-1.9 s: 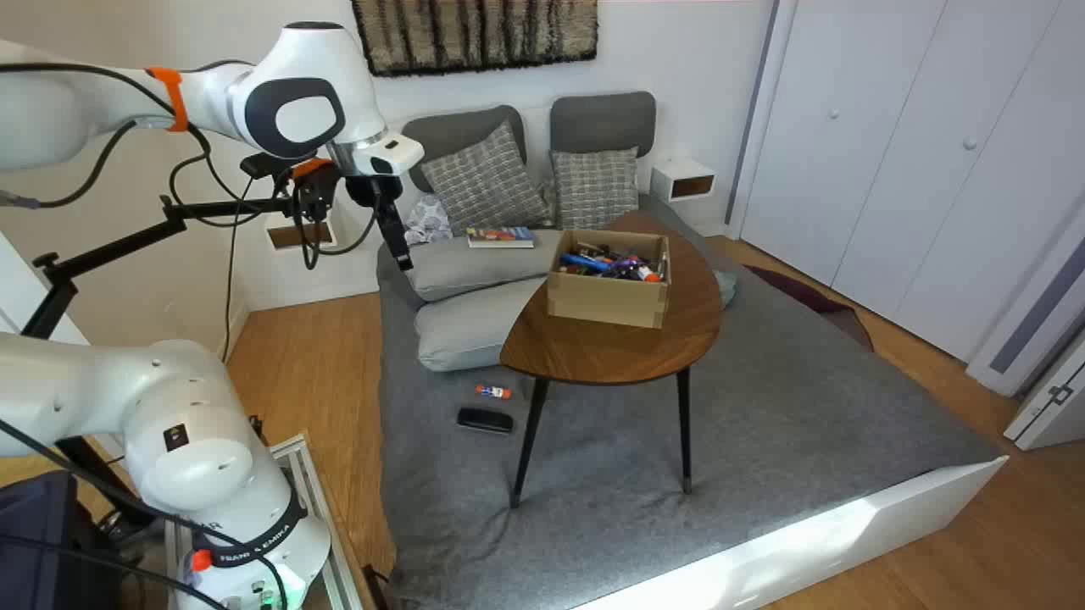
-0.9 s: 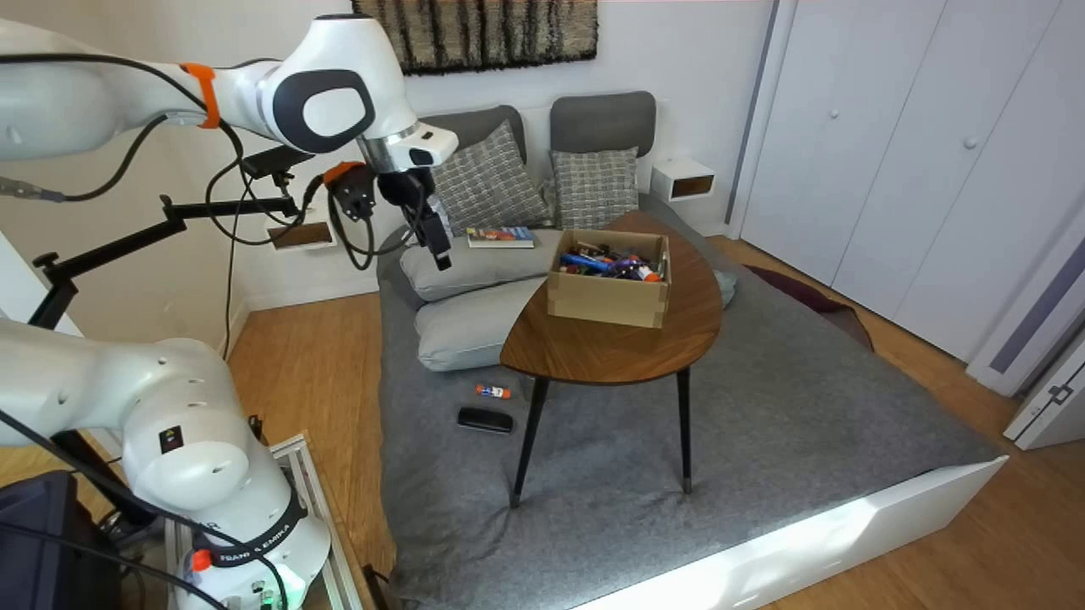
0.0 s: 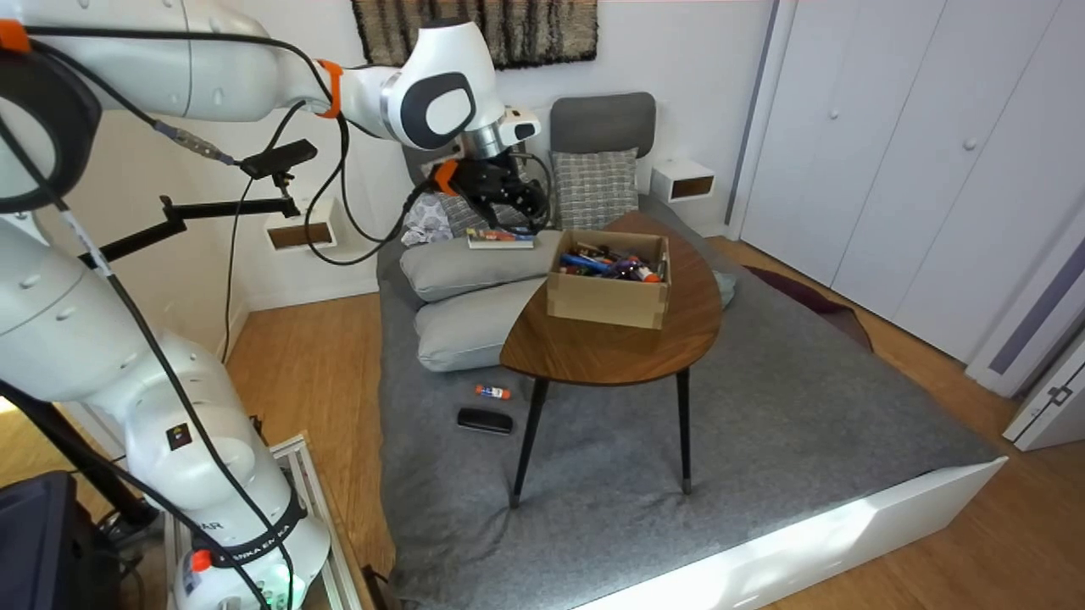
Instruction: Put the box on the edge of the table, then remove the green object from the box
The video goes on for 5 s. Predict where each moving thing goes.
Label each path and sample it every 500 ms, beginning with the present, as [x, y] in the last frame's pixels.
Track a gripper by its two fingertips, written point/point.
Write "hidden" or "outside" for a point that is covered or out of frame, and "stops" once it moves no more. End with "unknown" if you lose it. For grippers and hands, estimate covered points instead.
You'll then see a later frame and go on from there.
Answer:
cardboard box of stationery: [609, 278] [609, 278] [609, 278] [609, 278] [609, 278] [609, 278] [609, 278] [607, 281] [595, 296] [578, 316] [563, 331]
green tape dispenser: [587, 256] [587, 256] [587, 256] [587, 256] hidden hidden hidden hidden hidden hidden [535, 302]
gripper: [536, 231]/[498, 226] [536, 230]/[498, 225] [559, 229]/[518, 226] [557, 243]/[516, 239] [563, 254]/[523, 250] [562, 259]/[539, 257] [559, 263]/[551, 263] [558, 267]/[555, 266] [567, 269]/[564, 268] [558, 281]/[556, 280] [527, 286]/[526, 284]

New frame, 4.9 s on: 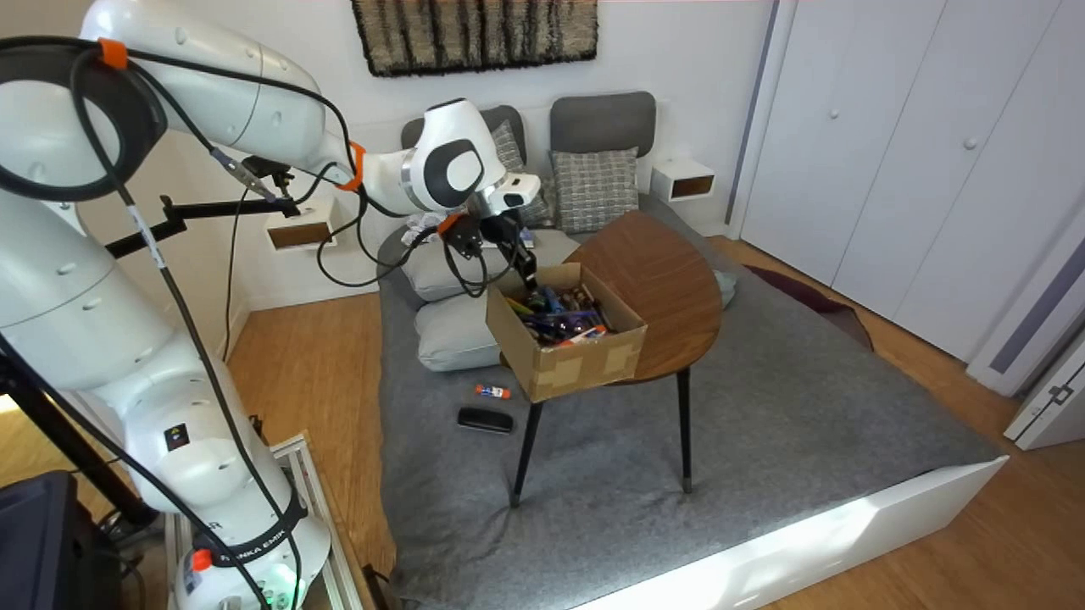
gripper: [534, 287]/[532, 286] [527, 286]/[526, 285] [537, 293]/[535, 292] [552, 272]/[543, 265] [539, 261]/[523, 247] [506, 276]/[503, 258] [503, 282]/[503, 264] [515, 292]/[514, 272] [528, 317]/[530, 293] [535, 323]/[539, 301] [542, 317]/[544, 308]

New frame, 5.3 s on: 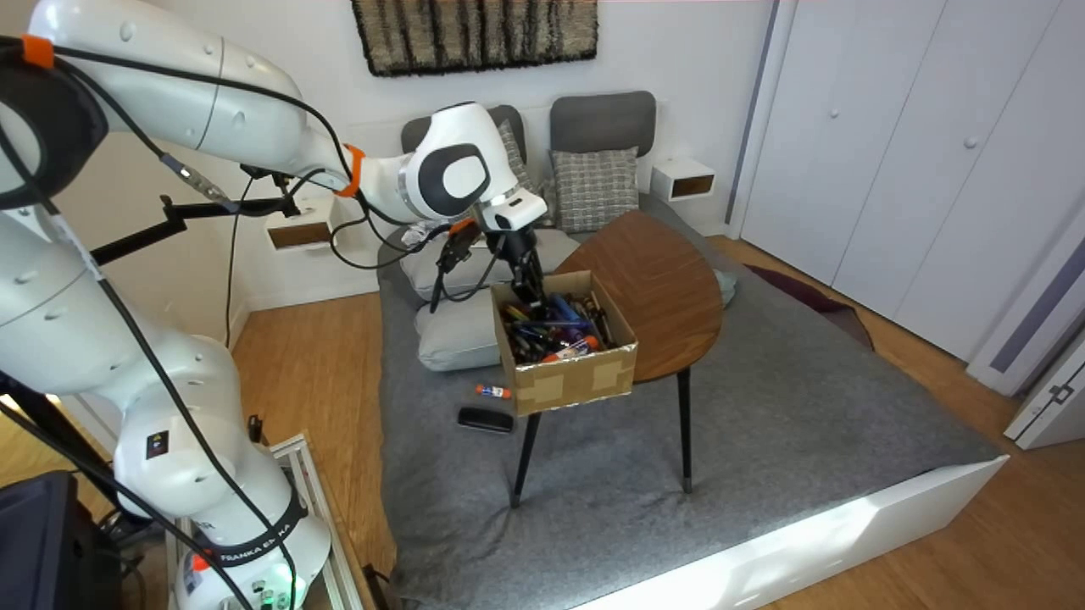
green tape dispenser: [541, 312] [545, 301] [539, 269] [571, 231] [571, 232] [586, 218] [600, 204] [605, 212] [609, 223] [613, 235] [614, 244]
gripper: [544, 315]/[545, 308] [548, 300]/[549, 293] [543, 261]/[545, 255] [573, 219]/[573, 215] [573, 221]/[574, 217] [599, 220]/[598, 214] [600, 204]/[600, 196] [609, 217]/[612, 208] [611, 226]/[615, 218] [611, 236]/[615, 228] [610, 246]/[614, 238]

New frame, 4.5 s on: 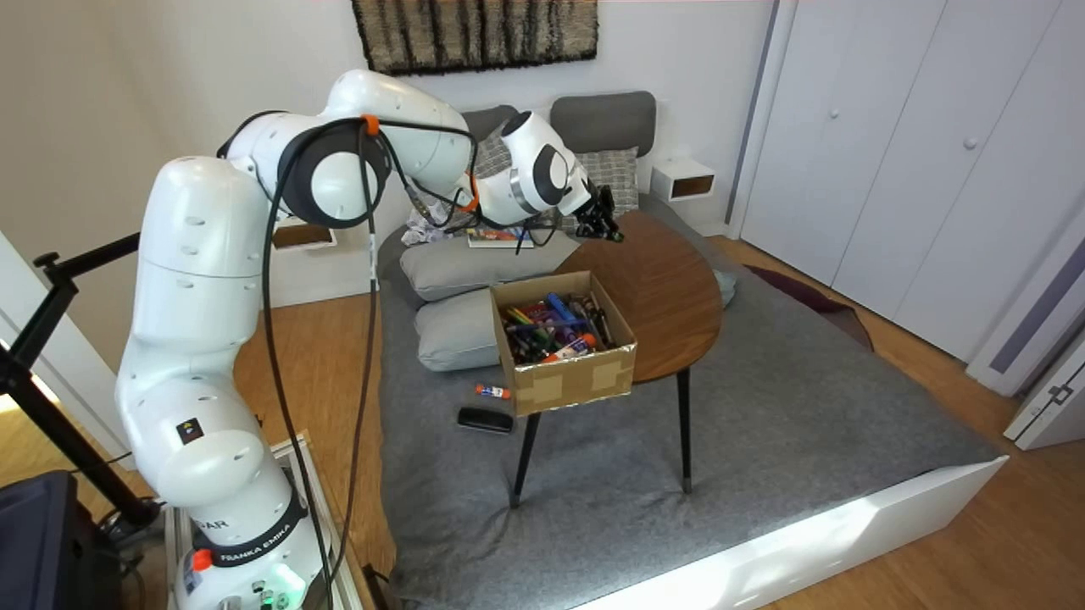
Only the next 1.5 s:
green tape dispenser: [614, 236] [614, 245] [615, 254] [615, 263]
gripper: [611, 237]/[615, 229] [610, 246]/[614, 238] [606, 244]/[615, 220] [581, 221]/[593, 190]

